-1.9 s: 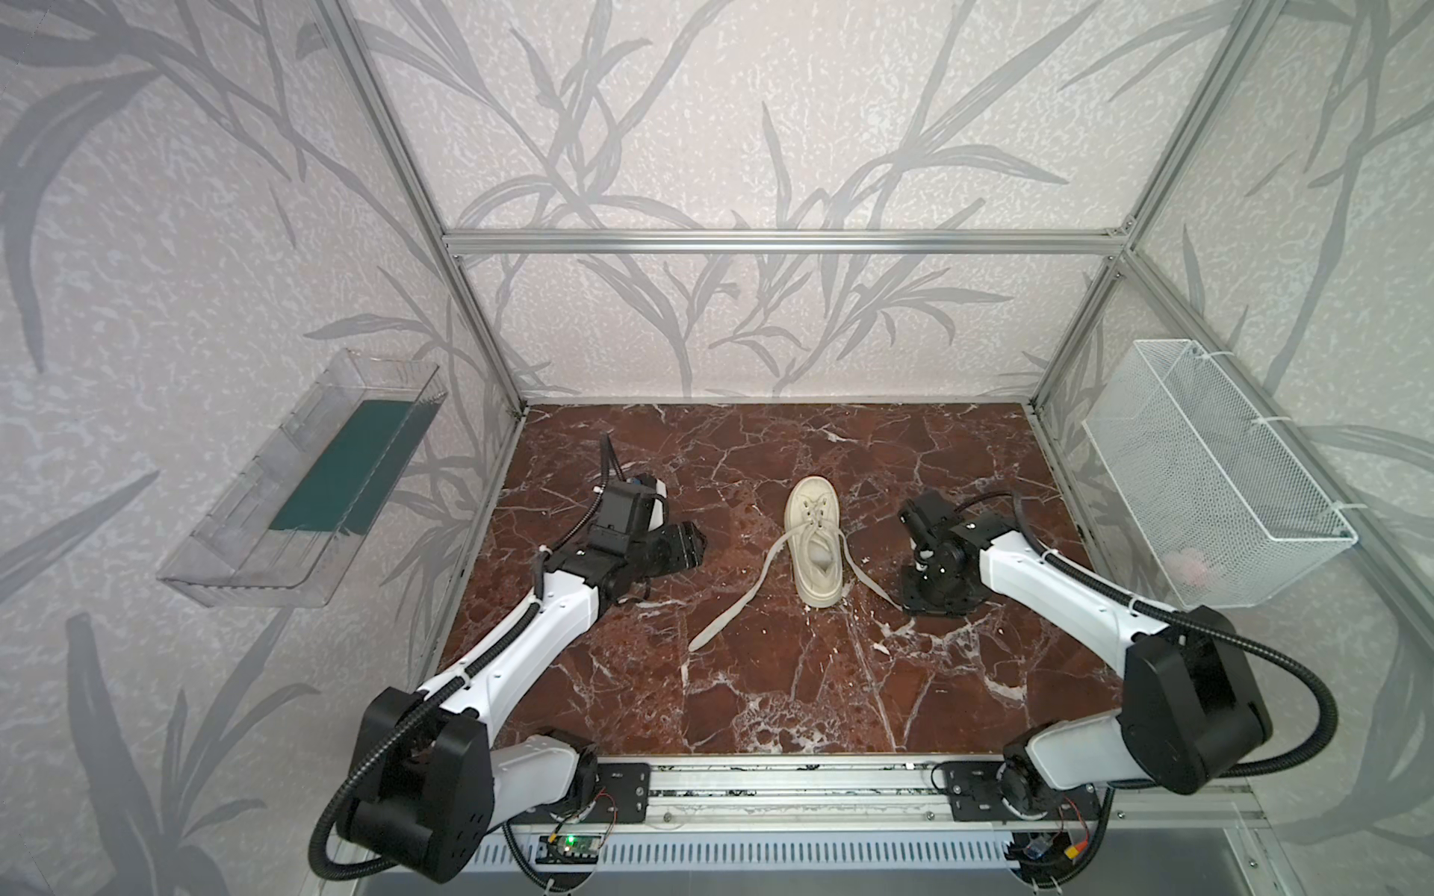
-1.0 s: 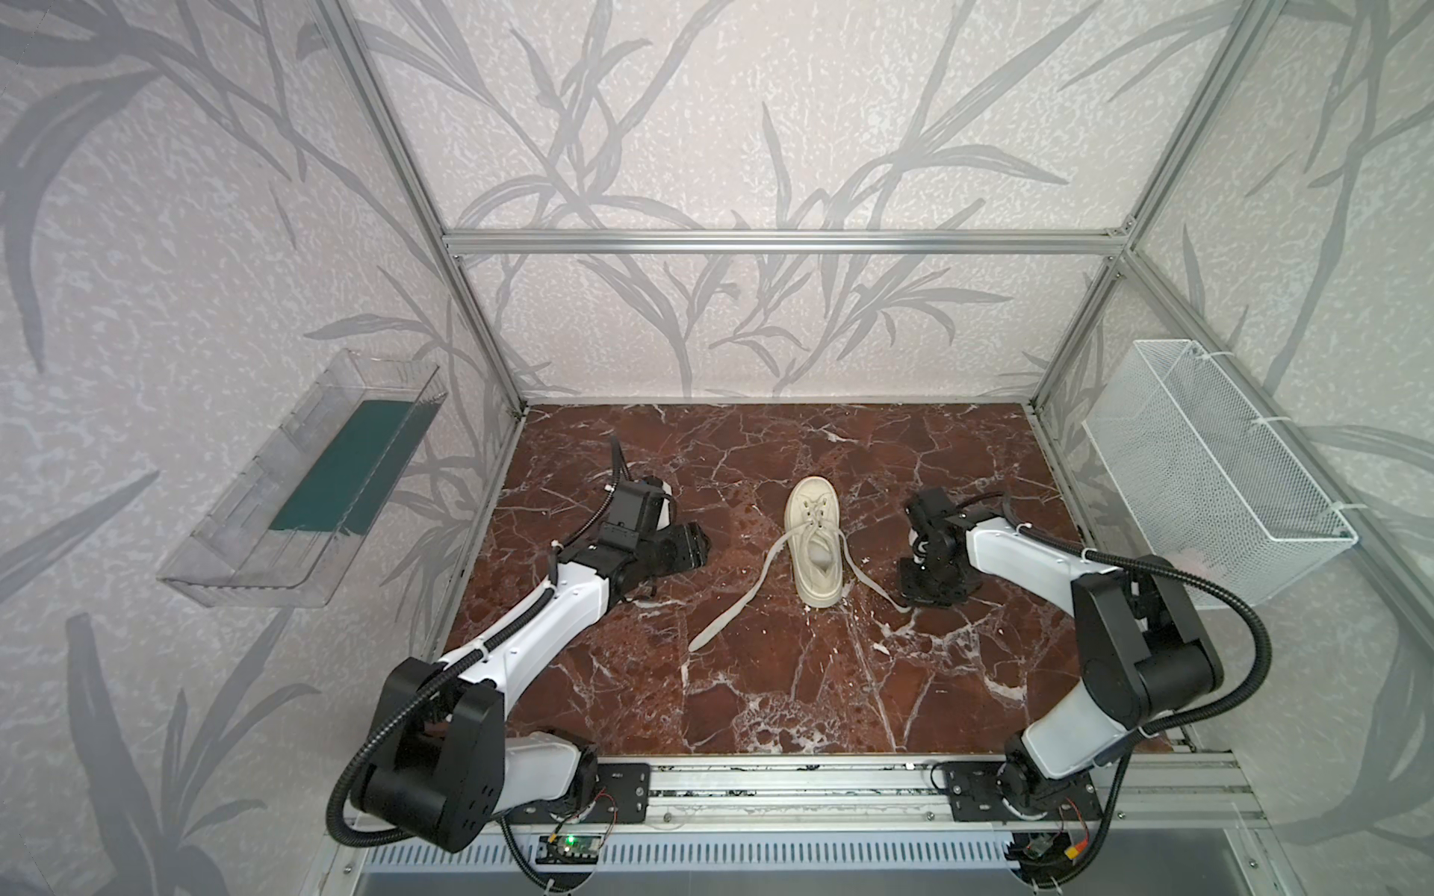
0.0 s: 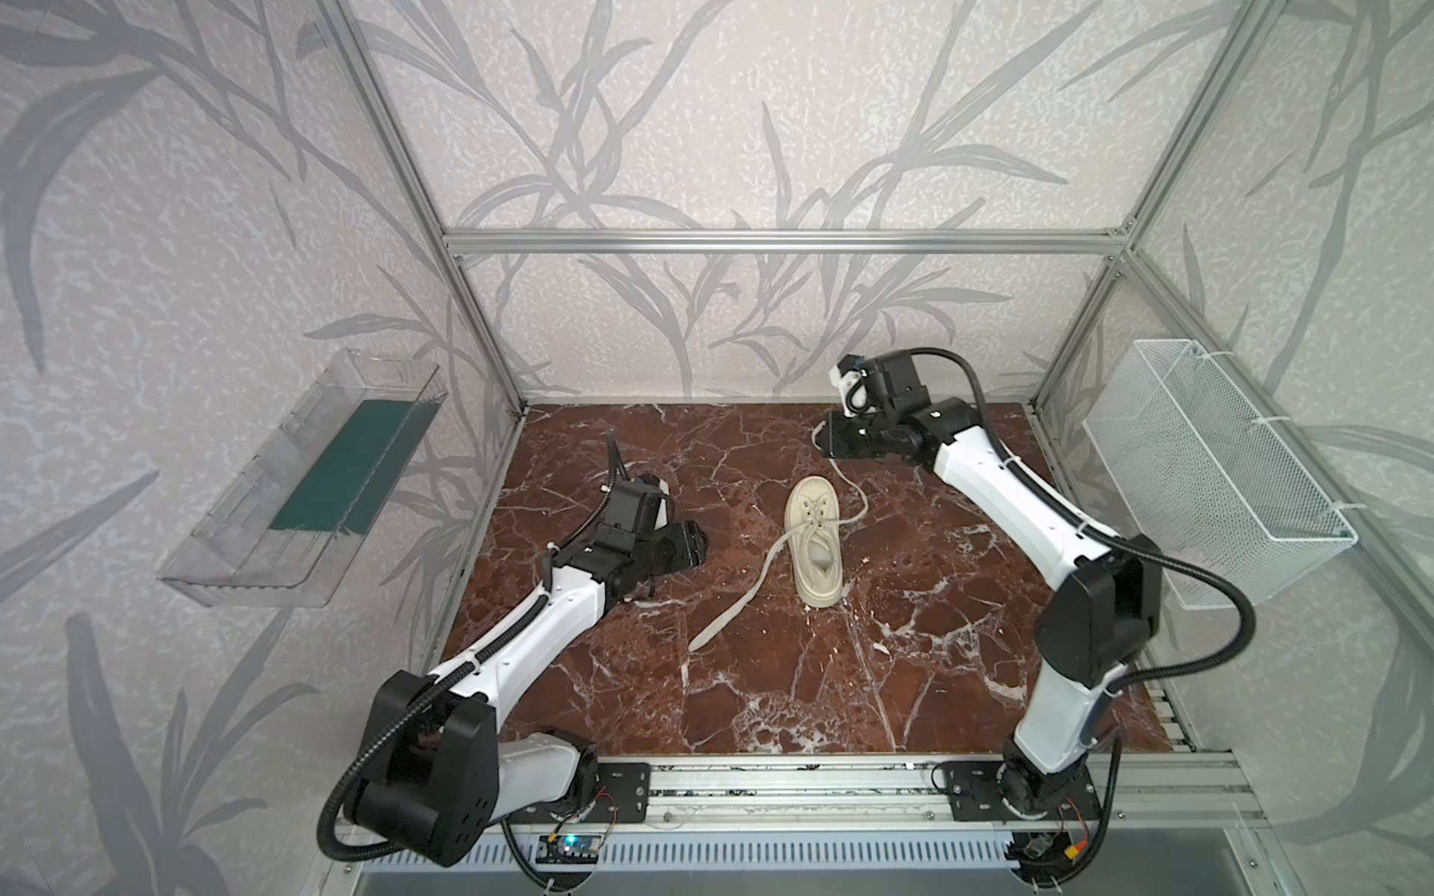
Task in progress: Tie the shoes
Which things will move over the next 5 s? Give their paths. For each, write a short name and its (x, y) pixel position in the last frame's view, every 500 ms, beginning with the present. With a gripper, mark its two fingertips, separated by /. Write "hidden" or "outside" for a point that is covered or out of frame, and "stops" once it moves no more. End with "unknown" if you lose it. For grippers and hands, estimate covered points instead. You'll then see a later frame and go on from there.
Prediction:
cream shoelace: (786, 542) (770, 550) (764, 554) (764, 555) (764, 556) (764, 556) (768, 545) (774, 515) (792, 513) (810, 519) (813, 525)
robot's left gripper: (679, 549)/(711, 541) (668, 568)/(700, 559) (673, 598)/(706, 592) (686, 620)/(720, 619) (697, 631)/(722, 633) (703, 636)/(712, 637) (721, 604)/(721, 604) (784, 454)/(784, 454) (877, 432)/(877, 432) (918, 509)/(936, 512) (915, 504)/(941, 508)
robot's right gripper: (817, 440)/(818, 440) (708, 480)/(709, 480) (697, 504)/(711, 505) (712, 482)/(737, 485) (799, 459)/(822, 466) (820, 463)/(843, 469) (845, 483)/(868, 488) (887, 497)/(910, 506) (941, 499)/(963, 512) (960, 508)/(982, 522) (962, 523)/(986, 538)

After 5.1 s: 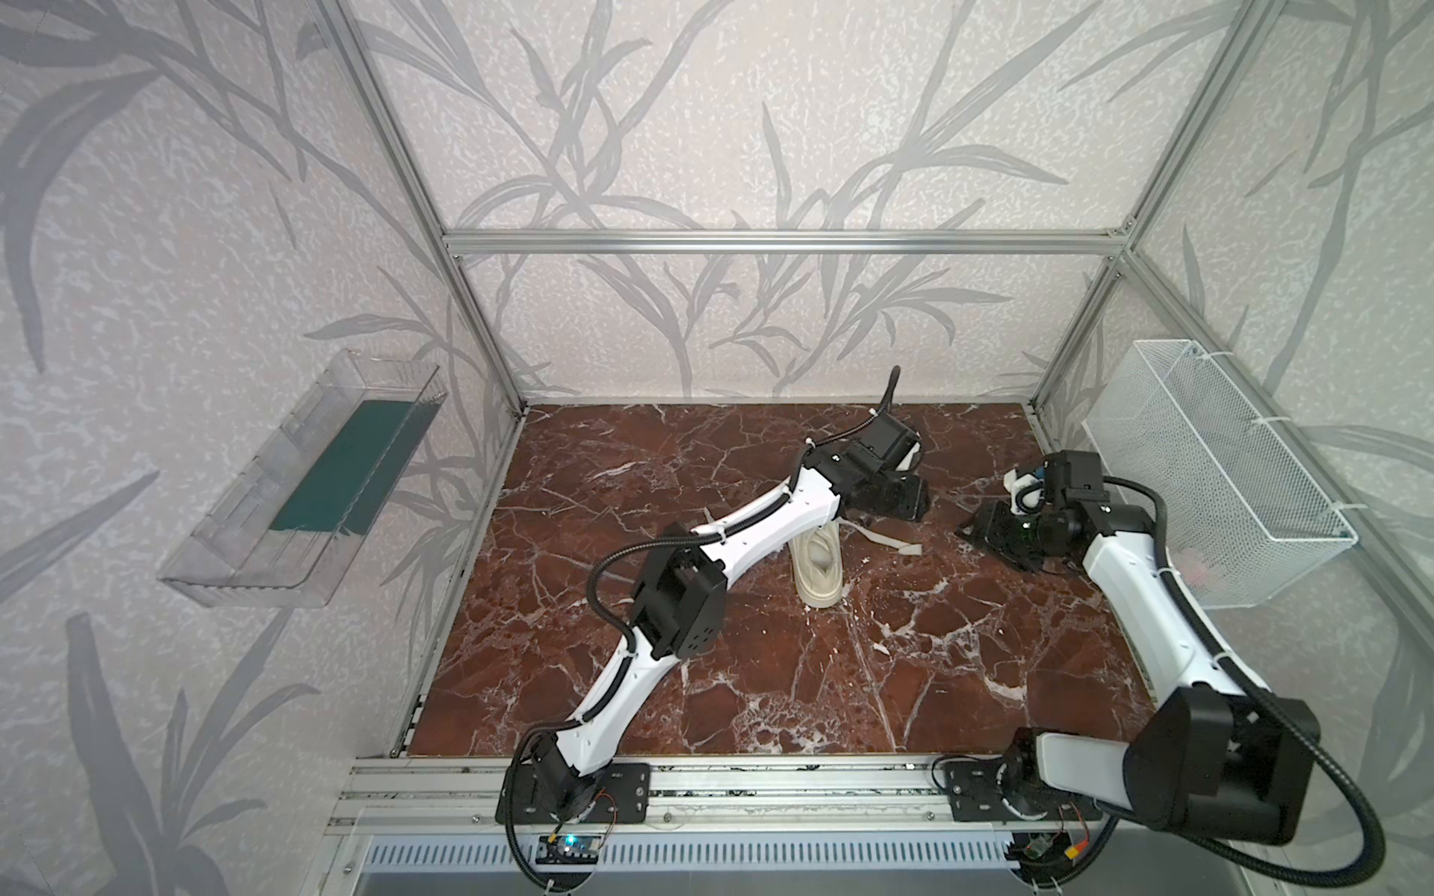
robot's left gripper: (910, 497)/(936, 501) (807, 456)/(832, 456) (766, 507)/(790, 506) (760, 506)/(784, 504) (754, 508)/(778, 506) (754, 510)/(778, 508) (752, 513)/(776, 511) (750, 517)/(773, 515) (749, 517)/(773, 515) (752, 521)/(775, 519) (772, 533)/(795, 532)
robot's right gripper: (956, 531)/(980, 546) (906, 554)/(924, 573) (910, 541)/(923, 558) (905, 539)/(916, 555) (905, 546)/(907, 547) (902, 526)/(904, 528) (901, 550)/(906, 553) (901, 558)/(920, 566) (900, 564)/(914, 571) (896, 562)/(898, 563) (857, 517)/(858, 519)

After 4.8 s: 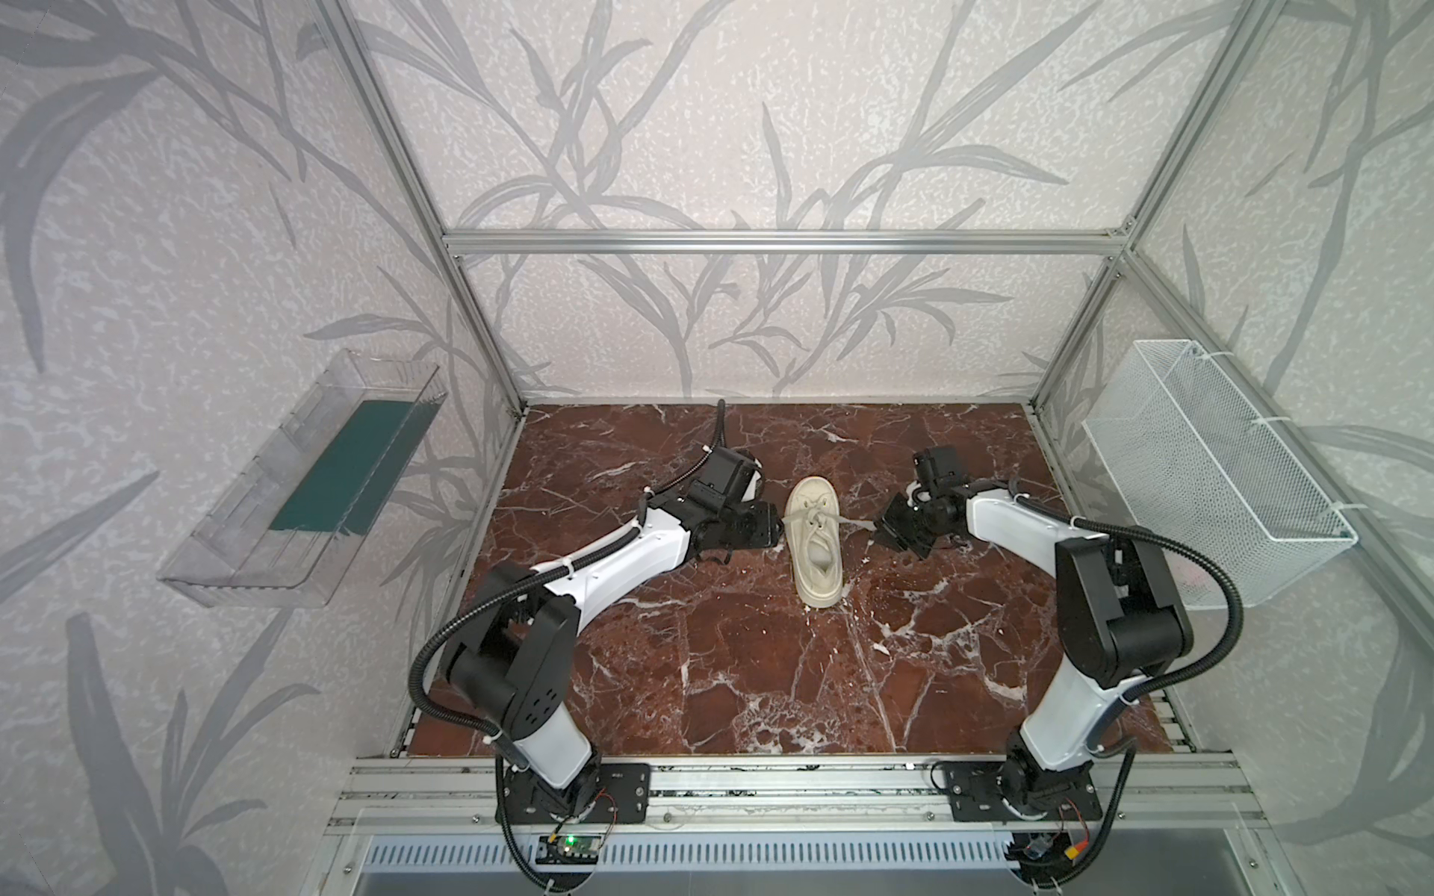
robot's right gripper: (873, 536)/(874, 538) (841, 509)/(842, 511) stops

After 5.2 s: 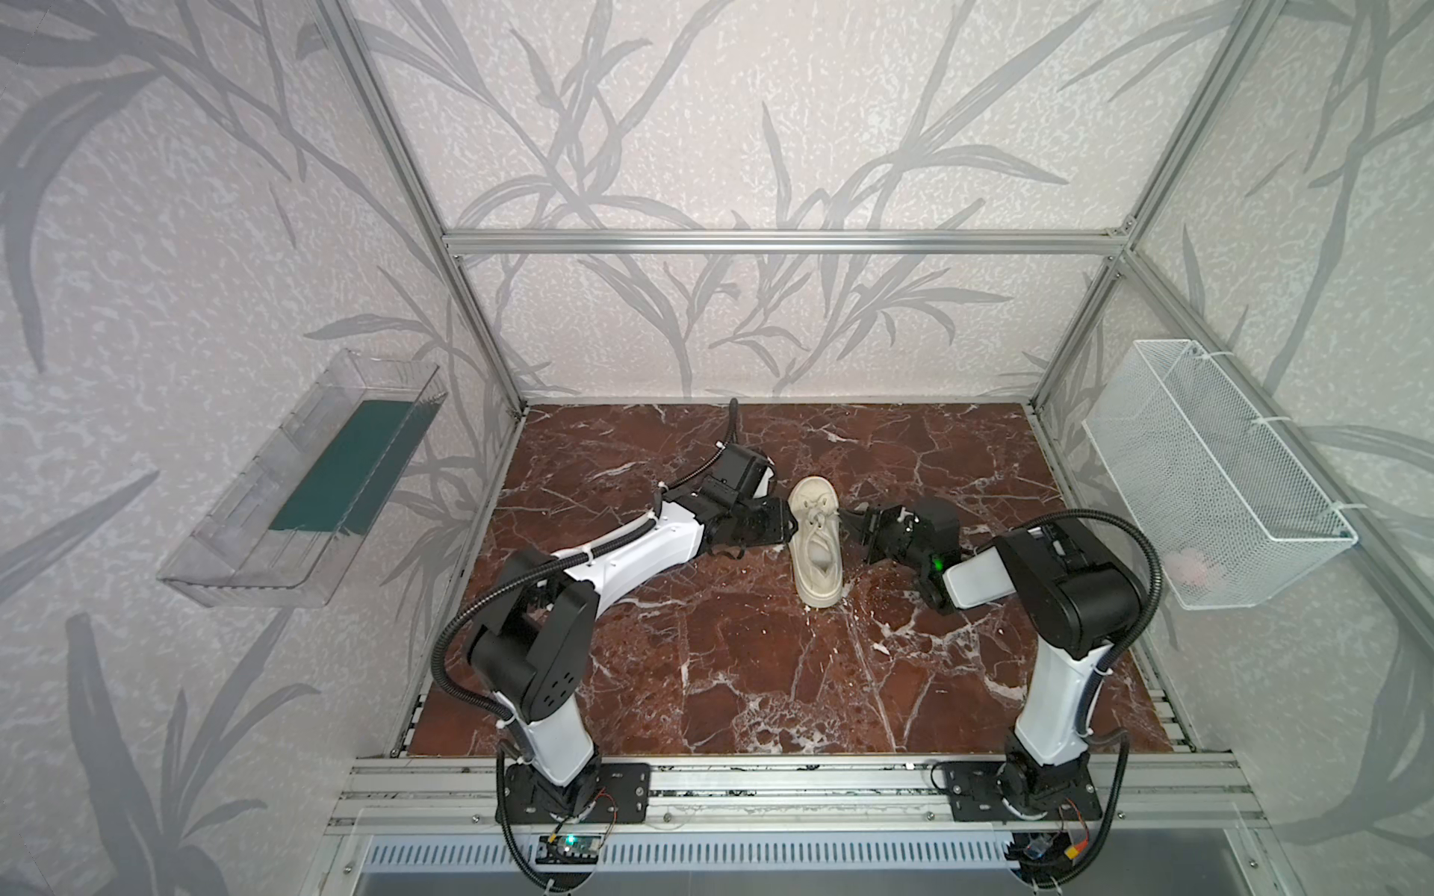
robot's right gripper: (840, 509)/(840, 511) (839, 510)/(839, 511) (836, 506)/(835, 508) (830, 513)/(830, 515) (832, 520)/(831, 522) (834, 523)/(833, 525) (830, 515)/(829, 517) (827, 515)/(826, 516) (826, 521)/(826, 522) (834, 500)/(833, 501) (854, 476)/(854, 478)

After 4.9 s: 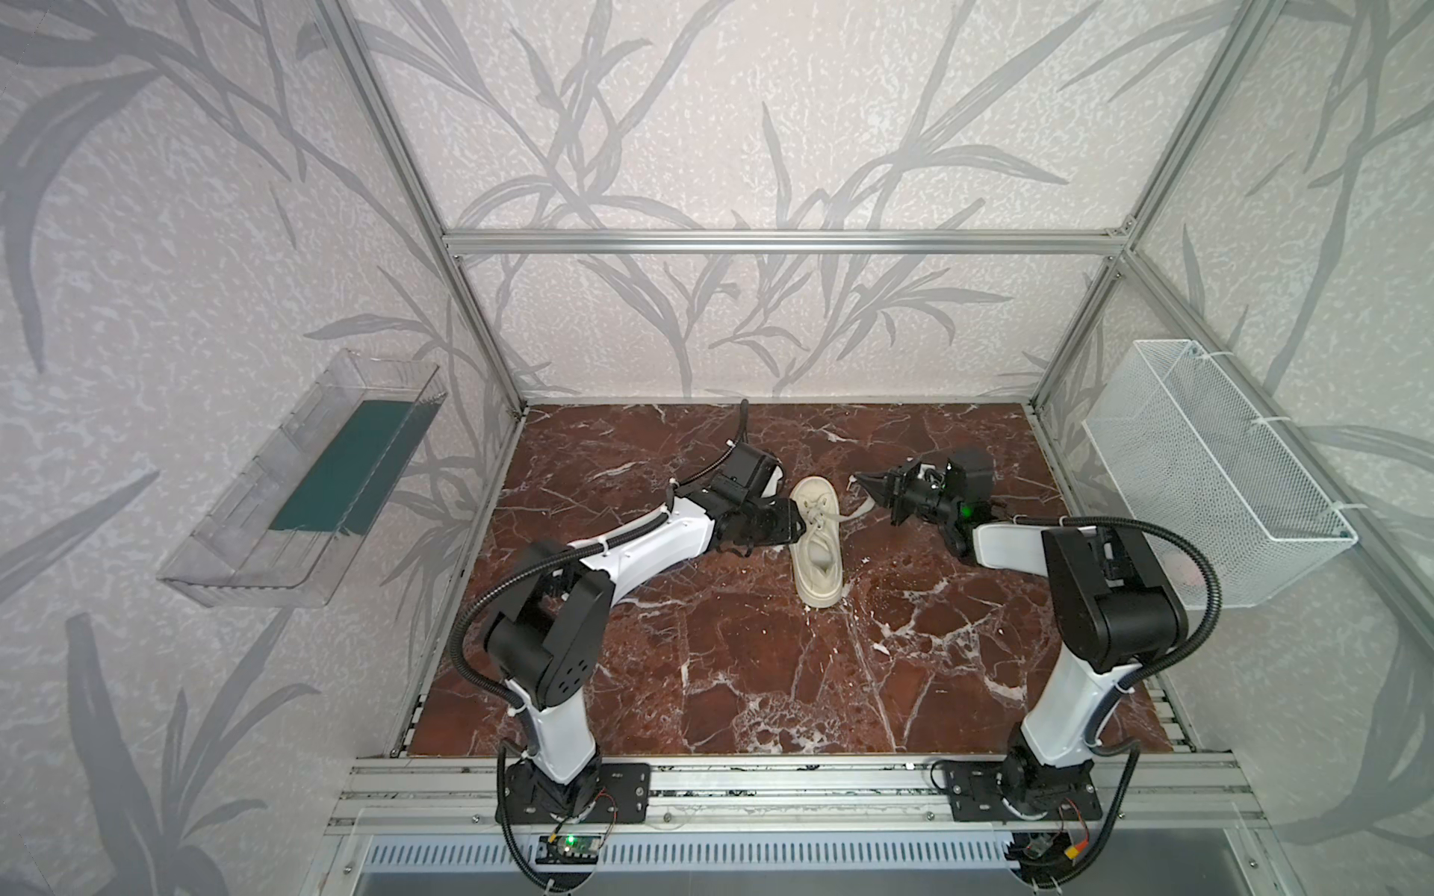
robot's left gripper: (789, 531)/(811, 529) (808, 502)/(830, 506) (821, 508)/(831, 510) (813, 504)/(820, 505) (795, 520)/(803, 520) (799, 526)/(810, 525) (813, 516)/(824, 515) (820, 513)/(834, 512) (805, 508)/(825, 507) (809, 491)/(823, 491) (816, 505)/(826, 505)
robot's right gripper: (856, 474)/(856, 475) (854, 476)/(854, 478) (858, 481)/(858, 482) (857, 484)/(857, 486) (830, 498)/(830, 500) (825, 495)/(825, 497) (837, 494)/(836, 495) (844, 502)/(844, 504) (840, 515)/(840, 516) (831, 518)/(831, 519) (826, 515)/(826, 516)

